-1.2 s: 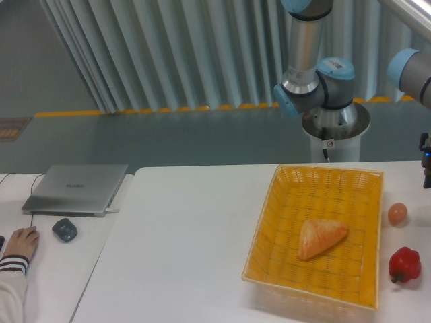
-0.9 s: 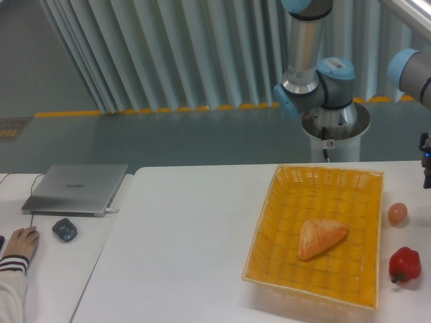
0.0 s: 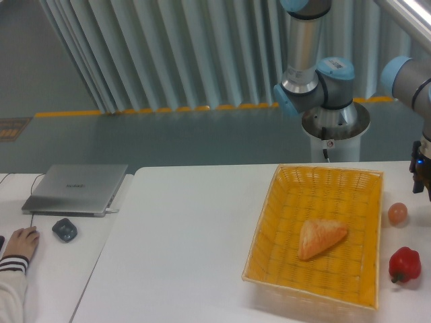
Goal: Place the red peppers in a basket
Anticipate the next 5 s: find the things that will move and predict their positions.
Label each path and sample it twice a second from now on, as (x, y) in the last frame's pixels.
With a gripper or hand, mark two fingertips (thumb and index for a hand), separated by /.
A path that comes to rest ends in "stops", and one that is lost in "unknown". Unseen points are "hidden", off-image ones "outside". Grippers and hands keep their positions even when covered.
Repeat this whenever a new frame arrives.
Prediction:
red bell pepper: (405, 264) (405, 264) (405, 264) (405, 264) (405, 264) (405, 264) (405, 264) (408, 267) (417, 259) (402, 231) (352, 204)
human hand: (13, 236)/(28, 227) (13, 236)/(28, 227) (13, 235)/(27, 227) (13, 235)/(26, 227) (13, 235)/(26, 227) (13, 235)/(26, 227) (13, 235)/(27, 227) (13, 235)/(27, 227) (13, 235)/(27, 227) (6, 236)/(13, 227) (0, 263)/(2, 255)
gripper: outside/(419, 193) (426, 228)/(396, 203) (426, 237)/(391, 214) outside/(393, 231) outside/(398, 240) outside/(400, 250) outside/(395, 254) (424, 277)/(404, 264) (422, 271)/(414, 266) (426, 237)/(417, 233) (351, 207)/(343, 203)

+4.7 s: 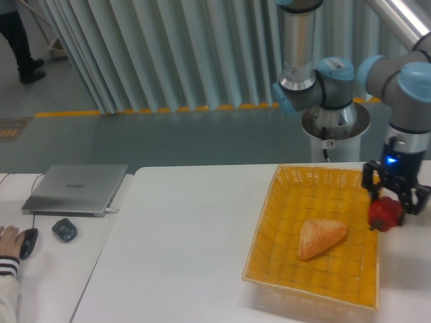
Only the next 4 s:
red bell pepper: (385, 213) (325, 196) (306, 227) (295, 251) (293, 260) stops
human hand: (0, 236)/(3, 227) (0, 285)/(1, 278) (0, 288)/(2, 280) (0, 288)/(2, 280) outside outside (0, 242)/(1, 236) stops
gripper: (397, 220)/(388, 215) (331, 201)/(325, 196) (318, 228)/(311, 223) (302, 253)/(289, 244) (305, 253)/(279, 234) (347, 234)/(320, 215) (423, 219)/(402, 194) outside/(421, 192) outside/(421, 198)

